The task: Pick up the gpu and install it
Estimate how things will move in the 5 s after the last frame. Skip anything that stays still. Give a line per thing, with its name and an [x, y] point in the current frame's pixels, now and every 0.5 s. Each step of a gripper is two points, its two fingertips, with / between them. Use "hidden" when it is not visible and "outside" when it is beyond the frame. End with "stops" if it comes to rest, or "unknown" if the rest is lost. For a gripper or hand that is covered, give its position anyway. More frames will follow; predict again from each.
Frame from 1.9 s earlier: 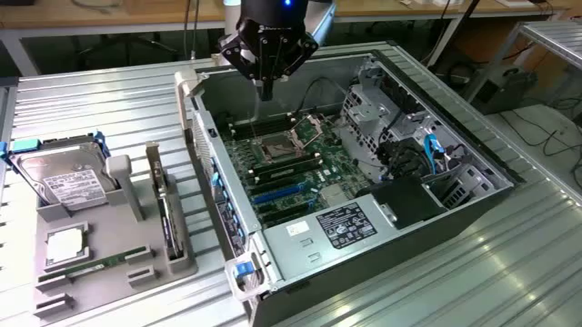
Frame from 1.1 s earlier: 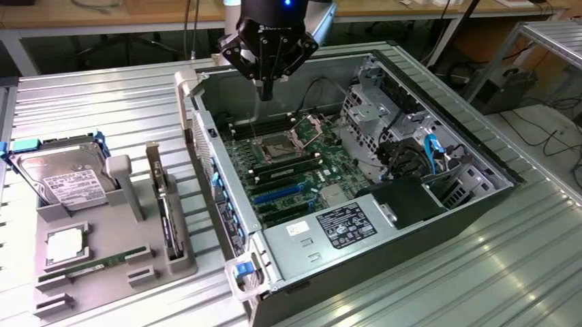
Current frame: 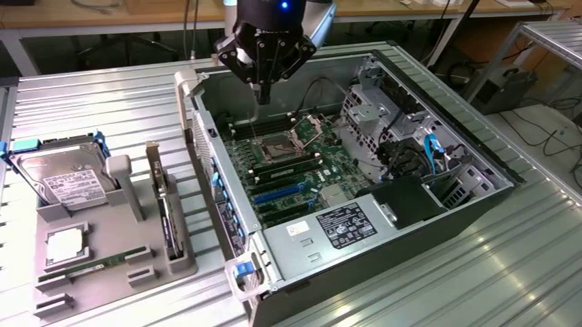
gripper: [263, 101]/[262, 101] [258, 107]/[257, 107] [251, 115]/[251, 115] [239, 124]/[238, 124] [223, 132]/[223, 132] [204, 140]/[203, 140] [182, 151]/[182, 151] [162, 161]/[162, 161] [157, 163]/[157, 163] stops

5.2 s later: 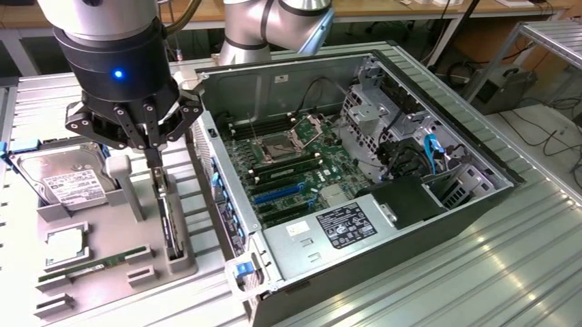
gripper: [157, 163]/[157, 163] [161, 163]/[153, 164] [172, 164]/[144, 169] [173, 169]/[146, 174] [174, 174]/[147, 179] [175, 178]/[149, 183] [175, 183]/[150, 188] [175, 187]/[150, 192] [176, 191]/[151, 196] [176, 195]/[151, 200] [175, 198]/[152, 204]

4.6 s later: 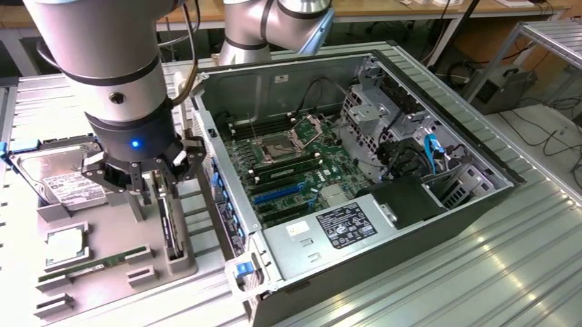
gripper: [176, 195]/[151, 201] [176, 199]/[152, 204] [176, 203]/[152, 208] [175, 207]/[152, 212] [176, 210]/[153, 215] [176, 212]/[154, 218] [171, 213]/[160, 216] [171, 213]/[160, 216] [171, 213]/[160, 216] [170, 210]/[159, 214] [169, 207]/[157, 210]

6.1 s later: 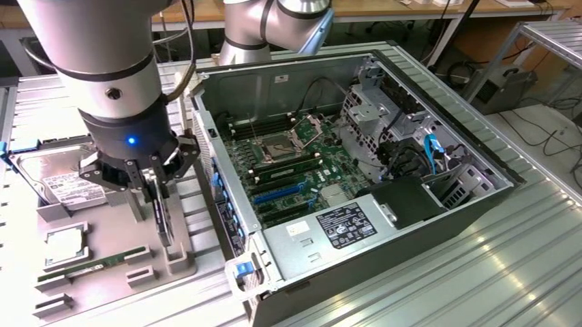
graphics card: [158, 197] [156, 193] [155, 187] [155, 181] [155, 174] [156, 168] [157, 161] [161, 152] [169, 143] [178, 135] [187, 133]
gripper: [165, 196]/[153, 199] [164, 190]/[151, 193] [162, 184]/[150, 187] [162, 178]/[149, 182] [162, 171]/[148, 174] [163, 164]/[149, 167] [165, 157]/[151, 160] [169, 148]/[154, 151] [175, 138]/[160, 141] [183, 131]/[168, 133] [192, 127]/[178, 129]

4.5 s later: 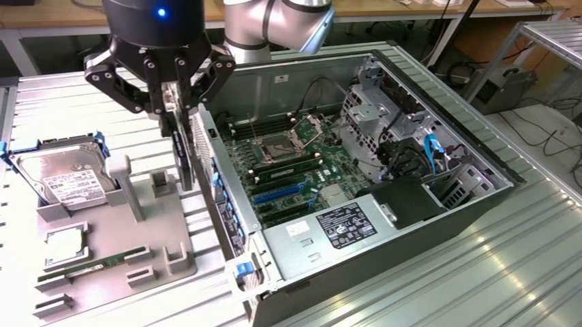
graphics card: [178, 135] [187, 133] [198, 130] [212, 128] [225, 126] [237, 125] [250, 123] [262, 122] [269, 121] [273, 122] [274, 125]
gripper: [183, 131]/[168, 133] [192, 127]/[178, 129] [203, 124]/[188, 126] [215, 120]/[201, 122] [227, 115]/[214, 117] [239, 113]/[226, 115] [251, 110]/[239, 112] [264, 108]/[251, 110] [272, 107]/[260, 109] [277, 108]/[265, 110] [279, 111]/[267, 112]

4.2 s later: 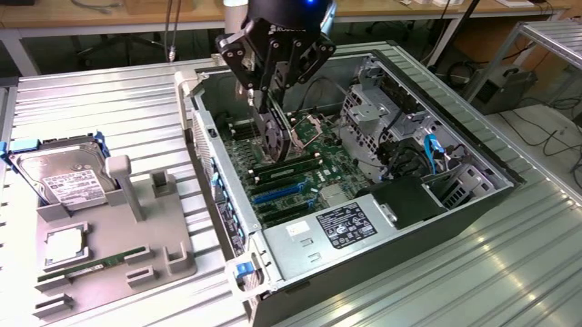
graphics card: [272, 121] [273, 124] [275, 126] [276, 129] [278, 133] [282, 135] [290, 134] [301, 130] [307, 129] [311, 129] [315, 129]
gripper: [274, 107]/[262, 109] [278, 109]/[266, 111] [279, 112]/[268, 114] [280, 116]/[269, 118] [281, 120]/[270, 122] [284, 122]/[273, 124] [294, 122]/[284, 124] [305, 120]/[295, 122] [315, 119]/[305, 121] [321, 119]/[312, 121] [325, 119]/[316, 121]

